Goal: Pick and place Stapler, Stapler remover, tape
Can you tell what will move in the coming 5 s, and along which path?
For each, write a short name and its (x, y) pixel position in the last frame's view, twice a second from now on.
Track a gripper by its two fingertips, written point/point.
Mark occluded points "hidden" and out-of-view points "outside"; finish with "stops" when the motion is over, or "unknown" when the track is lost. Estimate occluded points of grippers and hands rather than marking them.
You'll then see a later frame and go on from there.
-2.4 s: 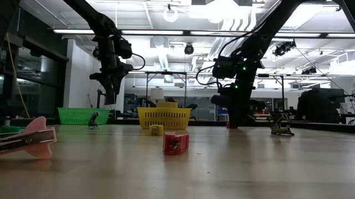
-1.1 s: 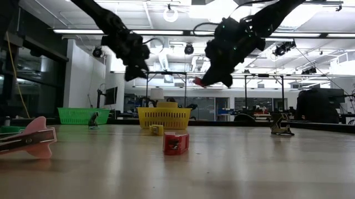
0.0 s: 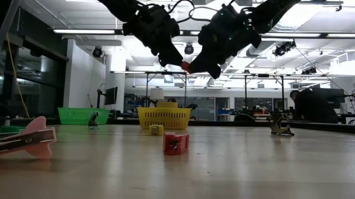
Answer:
small red tape dispenser: (186, 66) (184, 64) (182, 61) (182, 61) (182, 61) (183, 62) (171, 78) (129, 93) (105, 102) (88, 106) hidden
robot's left gripper: (184, 64)/(183, 58) (184, 62)/(183, 56) (184, 62)/(183, 56) (184, 62)/(183, 56) (184, 60)/(184, 56) (184, 63)/(183, 59) (171, 79)/(172, 77) (129, 94)/(131, 93) (102, 100)/(106, 100) (82, 110)/(87, 110) (82, 109)/(91, 111)
robot's right gripper: (188, 68)/(188, 70) (185, 65)/(185, 66) (183, 61)/(183, 63) (183, 61)/(183, 63) (183, 61)/(183, 63) (183, 62)/(184, 66) (192, 74)/(194, 81) (194, 78)/(196, 83) (194, 79)/(197, 85) (194, 80)/(197, 85) (197, 83)/(200, 88)

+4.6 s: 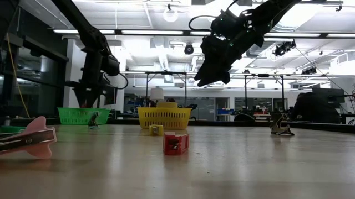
dark metal staple remover: (281, 124) (281, 124) (281, 124) (281, 124) (281, 124) (281, 124) (282, 124) (272, 118) (224, 81) (186, 42) (179, 28)
robot's left gripper: (82, 110)/(87, 111) (84, 108)/(92, 110) (108, 87)/(116, 85) (120, 79)/(125, 75) (121, 78)/(126, 74) (121, 78)/(126, 74) (121, 78)/(126, 74) (121, 79)/(126, 74) (128, 72)/(131, 65) (150, 54)/(149, 43) (172, 29)/(169, 17)
robot's right gripper: (194, 80)/(197, 85) (198, 83)/(201, 89) (211, 94)/(217, 99) (240, 88)/(246, 90) (261, 99)/(275, 100) (268, 119)/(289, 122) (273, 131)/(290, 134) (272, 130)/(282, 133) (209, 85)/(214, 92) (178, 38)/(180, 44) (173, 26)/(175, 32)

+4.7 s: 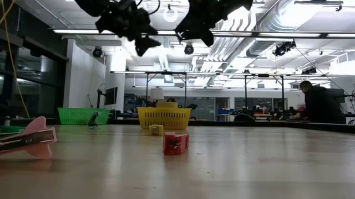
dark metal staple remover: (182, 33) (178, 25) (176, 23) (175, 23) (173, 31) (134, 46) (93, 53) (57, 46) hidden hidden hidden
robot's left gripper: (161, 43)/(158, 32) (177, 27)/(175, 15) (178, 21)/(178, 15) (178, 18)/(177, 16) (176, 28)/(175, 26) (149, 49)/(149, 47) (98, 54)/(98, 52) (67, 44)/(68, 42) (14, 30)/(17, 28) outside outside
robot's right gripper: (176, 31)/(178, 38) (172, 22)/(173, 29) (171, 20)/(172, 26) (171, 20)/(172, 27) (174, 22)/(177, 36) (188, 43)/(193, 54) (201, 55)/(204, 64) (210, 60)/(211, 68) stops

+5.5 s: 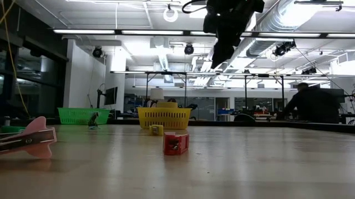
robot's left gripper: outside outside outside (7, 40)/(21, 40) (88, 49)/(92, 52) (112, 58)/(114, 59) (115, 60)/(117, 60) stops
robot's right gripper: (213, 60)/(212, 68) (220, 63)/(218, 70) (236, 33)/(230, 44) (254, 15)/(242, 31) outside/(258, 18) outside/(293, 26) outside/(344, 48) outside outside outside outside

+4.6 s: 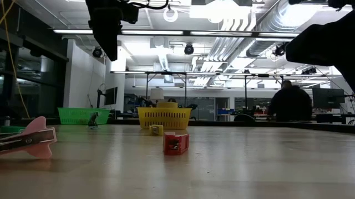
pale yellow stapler: hidden hidden hidden hidden hidden (253, 63) (208, 28) (194, 16) (186, 7) (187, 3) (179, 8)
robot's left gripper: (114, 60)/(116, 60) (114, 61)/(116, 60) (114, 61)/(116, 60) (114, 61)/(116, 60) (119, 60)/(121, 58) (157, 41)/(158, 33) (183, 12)/(183, 3) (185, 9)/(185, 0) (187, 7)/outside (189, 0)/outside outside
robot's right gripper: outside outside outside outside outside (262, 65)/(258, 67) (213, 31)/(212, 33) (196, 21)/(195, 23) (191, 7)/(191, 10) (193, 4)/(192, 6) (193, 4)/(192, 7)

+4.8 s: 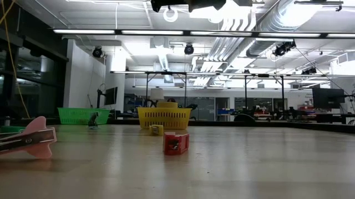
pale yellow stapler: (187, 2) (167, 16) (147, 30) (128, 44) (27, 21) hidden hidden hidden hidden hidden hidden
robot's left gripper: (189, 0)/outside outside (183, 12)/(184, 8) (131, 41)/(130, 36) (34, 14)/(30, 4) outside outside outside outside outside outside
robot's right gripper: (193, 4)/(192, 7) (193, 4)/(193, 7) (198, 3)/(196, 15) (217, 22)/(215, 30) (216, 28)/(214, 35) (216, 30)/(214, 36) (214, 26)/(211, 36) (244, 42)/(238, 56) (274, 51)/(267, 68) (287, 59)/(279, 78) (282, 57)/(278, 74)

